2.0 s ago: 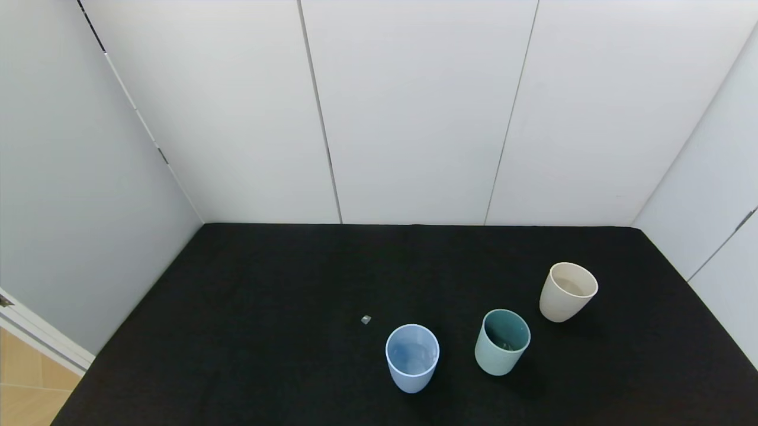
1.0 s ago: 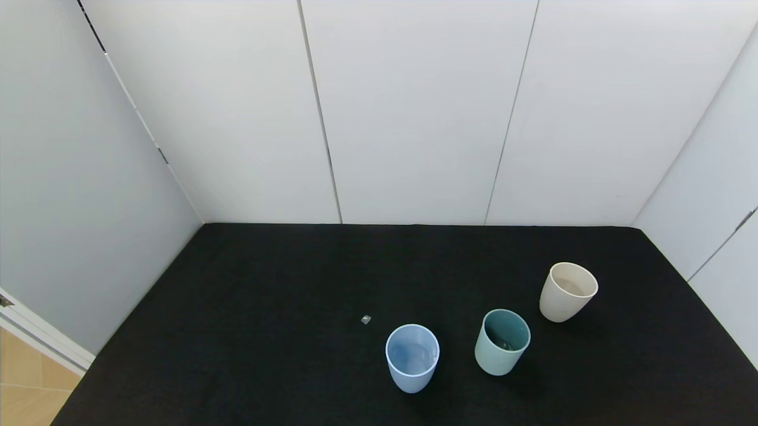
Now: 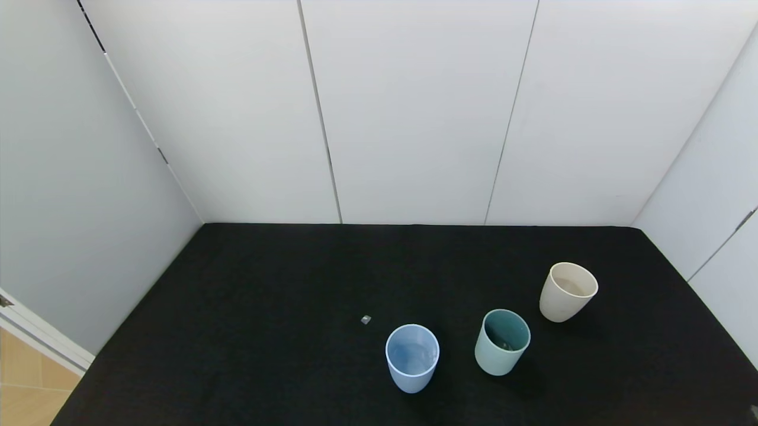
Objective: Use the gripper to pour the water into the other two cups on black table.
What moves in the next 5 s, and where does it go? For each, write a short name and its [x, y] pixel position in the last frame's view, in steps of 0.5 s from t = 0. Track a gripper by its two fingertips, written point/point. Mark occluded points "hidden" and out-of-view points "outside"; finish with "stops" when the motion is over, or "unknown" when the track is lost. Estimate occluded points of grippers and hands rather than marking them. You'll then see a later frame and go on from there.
robot's right gripper: outside [689, 371]/[742, 314] [612, 343]/[661, 291] [538, 345]/[587, 294] [483, 363]/[529, 310] [450, 383]/[493, 327] [431, 402]/[471, 343] [421, 411]/[460, 352] [408, 416]/[446, 360] [399, 409]/[437, 356] [391, 388]/[430, 341]

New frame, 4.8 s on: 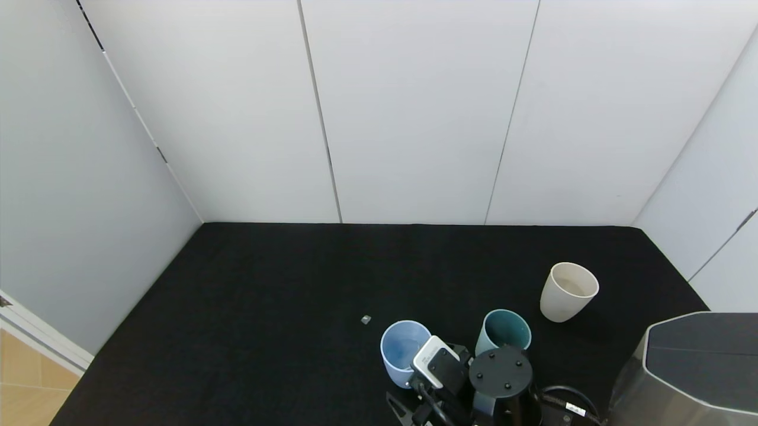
light blue cup: [406, 353] [407, 351] [407, 349] [408, 343] [423, 311] [476, 262] [541, 233] [598, 221] [628, 230] [631, 243] [629, 248]
robot's right gripper: [393, 396]/[432, 347] [388, 374]/[428, 330] [392, 366]/[423, 333] [392, 363]/[422, 331] [399, 333]/[432, 302] [446, 278]/[481, 254] [511, 240]/[548, 221] [570, 225]/[607, 209] [607, 233]/[646, 217] [610, 253]/[645, 230] [612, 260]/[644, 232]

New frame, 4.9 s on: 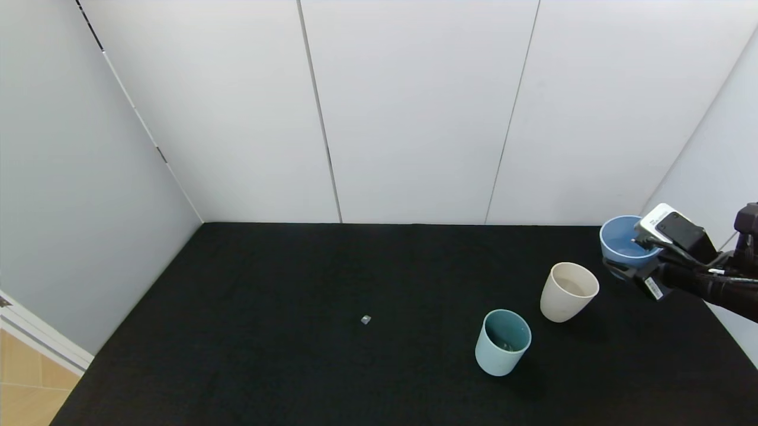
robot's right gripper: [610, 259]/[643, 232] [616, 265]/[645, 234] [620, 270]/[643, 236] [619, 271]/[639, 236] [614, 273]/[631, 237] [615, 273]/[629, 237] [614, 270]/[626, 233] stops

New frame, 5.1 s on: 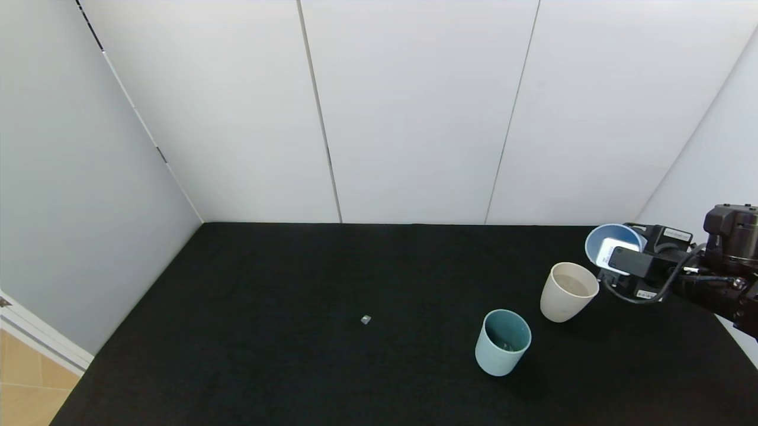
light blue cup: [616, 250] [613, 251] [605, 254] [596, 258] [579, 272] [566, 283] [557, 292] [550, 299] stops
robot's right gripper: [611, 266]/[626, 229] [608, 265]/[627, 228] [597, 276]/[617, 235] [591, 279]/[611, 235] [574, 292]/[591, 246] [561, 305]/[574, 259] [557, 313]/[567, 268] [550, 320]/[557, 275] stops

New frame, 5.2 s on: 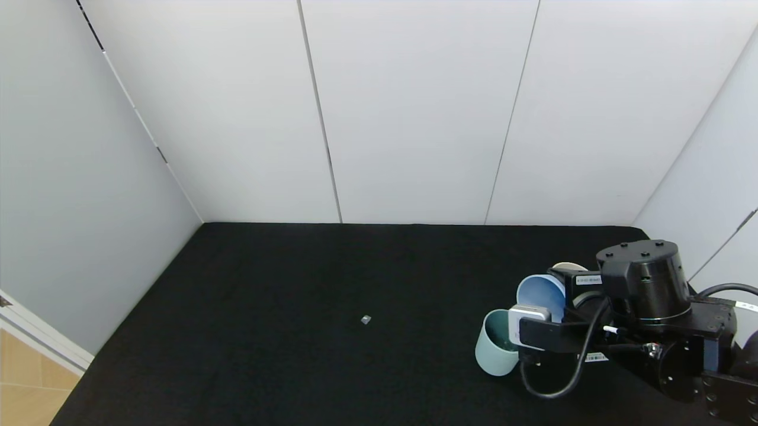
light blue cup: [547, 301] [548, 301] [548, 298] [548, 296] [545, 294] [537, 266] [511, 235] [483, 232] [455, 239] [429, 245] [433, 252]
robot's right gripper: [554, 319]/[554, 274] [555, 319]/[553, 274] [555, 316]/[552, 272] [556, 313]/[552, 269] [551, 312]/[556, 267] [533, 291]/[552, 249] [502, 252]/[532, 219] [461, 230]/[492, 207] [429, 241]/[457, 222] [419, 249]/[447, 233] [421, 253]/[449, 238]

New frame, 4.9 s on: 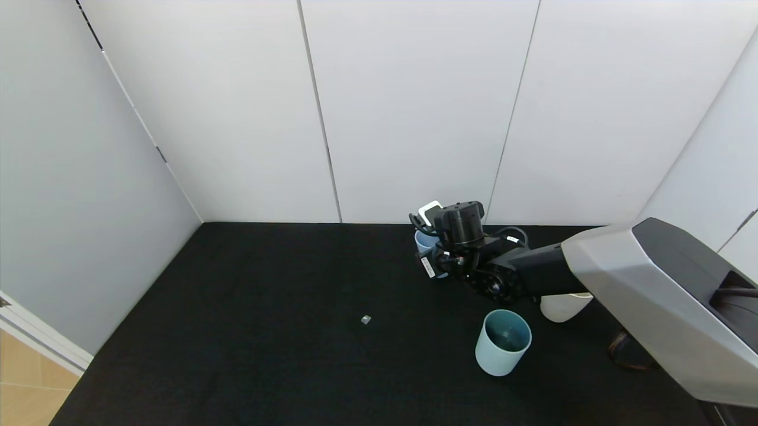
robot's right gripper: [421, 253]/[449, 238] [419, 255]/[450, 239] [417, 256]/[453, 237] [423, 242]/[461, 223] [438, 224]/[481, 206] [466, 217]/[516, 196] [507, 218]/[567, 197] [554, 254]/[622, 233] [626, 280]/[701, 263] outside outside

